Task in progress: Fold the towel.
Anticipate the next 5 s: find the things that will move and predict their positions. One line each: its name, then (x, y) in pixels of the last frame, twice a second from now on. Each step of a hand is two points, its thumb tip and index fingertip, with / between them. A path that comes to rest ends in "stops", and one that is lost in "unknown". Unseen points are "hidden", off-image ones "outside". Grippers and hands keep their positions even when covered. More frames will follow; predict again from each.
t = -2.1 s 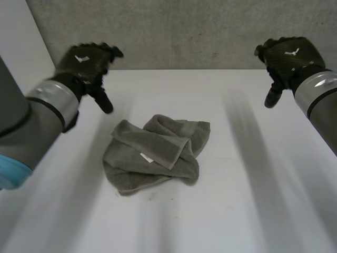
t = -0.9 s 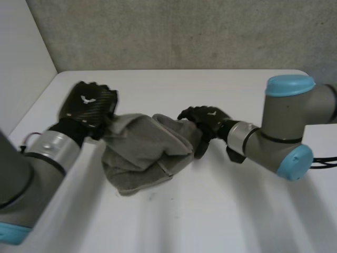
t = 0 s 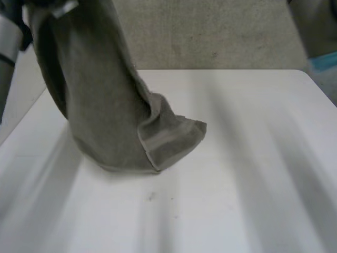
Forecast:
gray towel: (108, 95) (113, 120) (119, 124) (124, 116) (160, 76) (168, 27) (179, 117) (173, 120) (164, 119) (159, 119) (157, 118)
left robot hand: (45, 3)/(61, 0) (68, 56)/(77, 41) (67, 76)/(76, 59) (55, 76)/(65, 60) (67, 55)/(78, 44) (82, 0)/(92, 0) (98, 132)/(106, 120) (66, 103)/(75, 90) (59, 92)/(69, 77) (60, 94)/(70, 80) (61, 97)/(72, 82)
right robot hand: outside (187, 105)/(178, 68) (186, 123)/(179, 91) (200, 80)/(196, 64) (235, 34)/(223, 26) (240, 0)/(229, 0) (216, 158)/(200, 144) (233, 139)/(222, 104) (237, 148)/(225, 122) (228, 143)/(217, 125) (232, 131)/(224, 121)

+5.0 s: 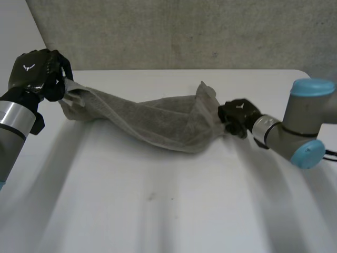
gray towel: (155, 117) (191, 144) (195, 147) (190, 143) stops
left robot hand: (61, 95)/(71, 81) (75, 127)/(88, 112) (87, 130)/(97, 117) (98, 127)/(106, 111) (102, 124)/(111, 86) (99, 127)/(109, 93) (104, 150)/(115, 120) (100, 153)/(115, 115) (100, 154)/(118, 116) (101, 152)/(119, 117) (102, 148)/(119, 115)
right robot hand: (230, 130)/(222, 120) (287, 156)/(273, 147) (288, 151)/(275, 140) (274, 139)/(262, 124) (283, 121)/(264, 89) (298, 126)/(275, 87) (290, 181)/(261, 144) (293, 190)/(266, 152) (298, 191)/(273, 153) stops

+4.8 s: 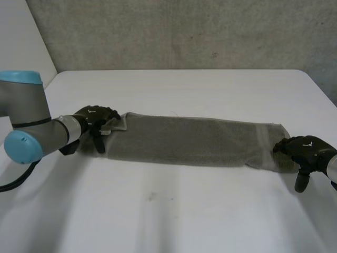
gray towel: (190, 142) (189, 141) (189, 141) (189, 141) (214, 143) (208, 144) (189, 145) (189, 144) (184, 144) (180, 147) (180, 147)
left robot hand: (102, 151)/(120, 118) (101, 143)/(117, 109) (101, 144)/(115, 106) (104, 147)/(117, 104) (102, 147)/(117, 101) (105, 141)/(119, 94) (129, 133)/(144, 84) (144, 140)/(160, 92) (136, 120)/(149, 66) (127, 110)/(137, 54) (162, 145)/(176, 96)
right robot hand: (299, 190)/(274, 151) (299, 190)/(274, 151) (294, 186)/(272, 151) (287, 174)/(274, 153) (316, 146)/(313, 130) (223, 144)/(217, 130) (188, 149)/(165, 124) (228, 151)/(209, 130) (199, 143)/(181, 123) (182, 150)/(150, 113) (230, 144)/(213, 99)

